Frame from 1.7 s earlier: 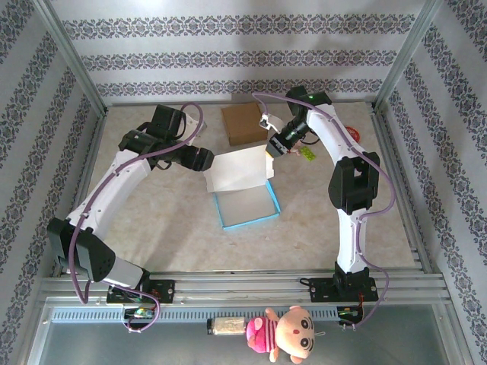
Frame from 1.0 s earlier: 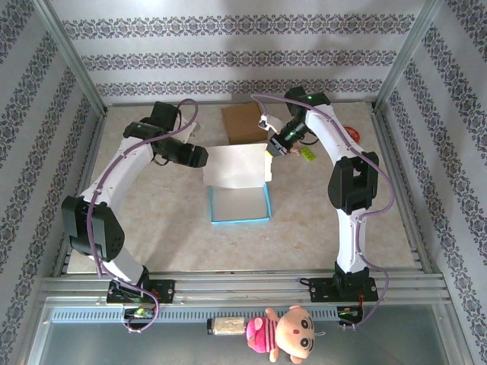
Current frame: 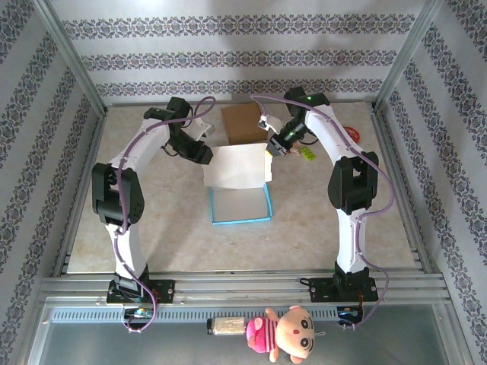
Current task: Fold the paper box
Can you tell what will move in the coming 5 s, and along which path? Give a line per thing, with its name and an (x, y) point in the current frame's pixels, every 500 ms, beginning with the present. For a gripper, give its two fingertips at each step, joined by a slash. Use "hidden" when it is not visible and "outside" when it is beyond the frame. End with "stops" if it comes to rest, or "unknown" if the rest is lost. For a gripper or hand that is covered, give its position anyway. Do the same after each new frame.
blue paper box: (239, 184) (232, 173) (228, 165) (229, 167) (229, 173) stops
robot's left gripper: (204, 160)/(210, 162) (202, 159)/(203, 160) (196, 145)/(197, 145) (198, 149)/(200, 148) (198, 158)/(201, 157) (197, 178)/(201, 176) (198, 187)/(205, 184) (186, 139)/(198, 132) (202, 161)/(210, 155) (203, 176)/(208, 172) (192, 163)/(206, 155)
robot's right gripper: (269, 154)/(269, 154) (264, 150)/(264, 150) (255, 137)/(256, 137) (255, 143)/(255, 143) (255, 154)/(256, 155) (257, 173)/(260, 173) (256, 177)/(264, 177) (269, 138)/(280, 143) (254, 161)/(263, 165) (253, 173)/(260, 175) (254, 160)/(269, 164)

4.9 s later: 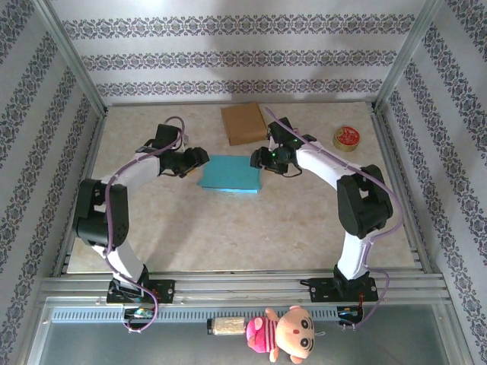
blue paper box: (230, 174) (230, 174) (230, 174) (231, 176) (232, 177) (232, 178) (231, 179) (231, 179) (230, 177) (226, 170) (222, 163)
robot's left gripper: (195, 169)/(207, 161) (189, 162)/(206, 156) (198, 174)/(210, 169) (200, 181)/(211, 176) (195, 176)/(210, 170) (195, 176)/(211, 168) (190, 178)/(206, 168) (202, 182)/(214, 170) (216, 174)/(219, 166) (218, 163)/(220, 159) (211, 152)/(214, 148)
robot's right gripper: (254, 165)/(267, 169) (251, 155)/(271, 157) (252, 171)/(268, 173) (253, 174)/(266, 176) (252, 172)/(264, 175) (246, 176)/(251, 178) (253, 177)/(255, 179) (254, 176)/(256, 177) (254, 176)/(256, 177) (255, 168)/(264, 174) (235, 165)/(251, 151)

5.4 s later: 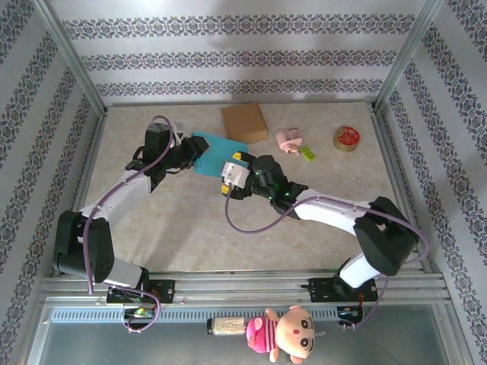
blue paper box: (219, 157) (216, 155) (216, 157) (222, 166) (234, 187) stops
robot's left gripper: (206, 150)/(210, 146) (204, 149)/(207, 144) (201, 152)/(208, 142) (155, 138)/(176, 133) (151, 159)/(175, 160) (153, 164)/(177, 165) (160, 166)/(181, 168) (181, 173)/(197, 177) stops
robot's right gripper: (224, 184)/(233, 159) (226, 165)/(232, 151) (230, 163)/(234, 155) (238, 169)/(239, 160) (246, 192)/(245, 181) (244, 187)/(244, 171) (238, 178)/(242, 162) (267, 164)/(276, 162) (263, 172)/(272, 169) (258, 177)/(264, 175) (260, 176)/(266, 173)

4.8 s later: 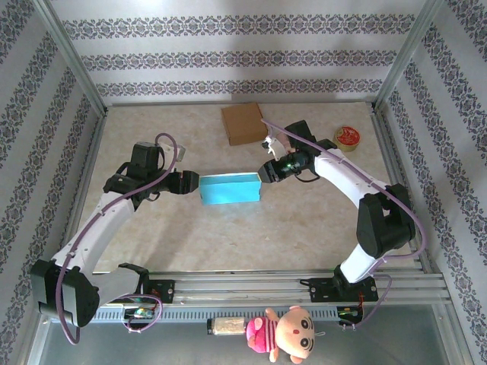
robot's left gripper: (182, 176)/(198, 179) (182, 175)/(198, 179) (183, 177)/(199, 181) (190, 177)/(203, 181) (196, 187)/(209, 191) (198, 191)/(205, 193) (199, 192)/(209, 195) (202, 194)/(206, 195) (203, 193)/(203, 193) (201, 187)/(201, 187) (201, 188)/(201, 188)

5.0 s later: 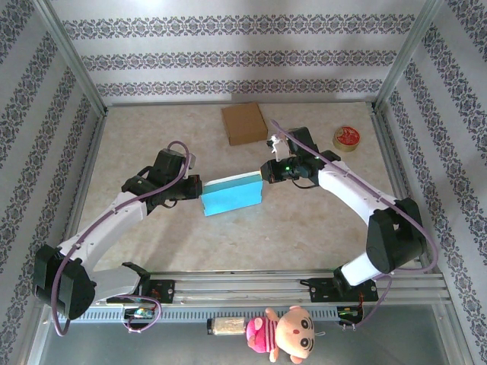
robot's left gripper: (201, 188)/(201, 188) (200, 188)/(200, 188) (200, 188)/(200, 188) (199, 192)/(201, 192) (197, 196)/(202, 195) (193, 197)/(201, 196) (194, 190)/(201, 186) (196, 195)/(202, 192) (198, 197)/(201, 194) (189, 196)/(201, 188) (195, 200)/(199, 196)
robot's right gripper: (261, 174)/(262, 174) (260, 175)/(261, 175) (260, 175)/(261, 175) (259, 178)/(261, 178) (258, 183)/(262, 181) (257, 175)/(263, 173) (253, 164)/(262, 163) (256, 172)/(260, 172) (256, 177)/(260, 175) (252, 171)/(263, 169) (255, 180)/(263, 179)

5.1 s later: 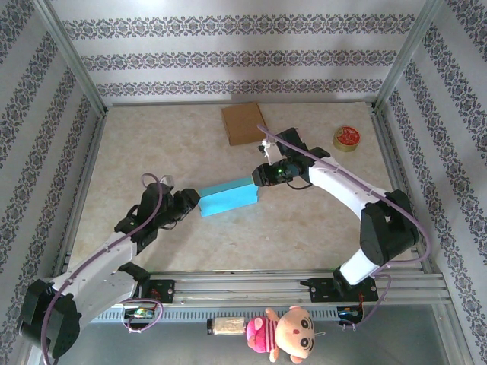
blue paper box: (228, 196) (225, 200) (234, 214) (230, 207) (227, 200) (207, 166) (190, 137) stops
robot's left gripper: (195, 201)/(199, 197) (192, 205)/(197, 201) (188, 224)/(205, 215) (197, 229)/(217, 217) (205, 220)/(214, 215) (181, 173)/(187, 168) (164, 141)/(170, 137) (160, 145)/(173, 138) (153, 141)/(171, 131) (146, 146)/(168, 137) (143, 188)/(170, 182)
robot's right gripper: (254, 181)/(262, 179) (254, 186)/(261, 185) (266, 198)/(284, 197) (255, 215)/(272, 215) (249, 204)/(260, 206) (220, 153)/(230, 155) (203, 125)/(213, 127) (198, 133)/(212, 137) (192, 117)/(213, 120) (230, 111)/(255, 106) (307, 170)/(334, 172)

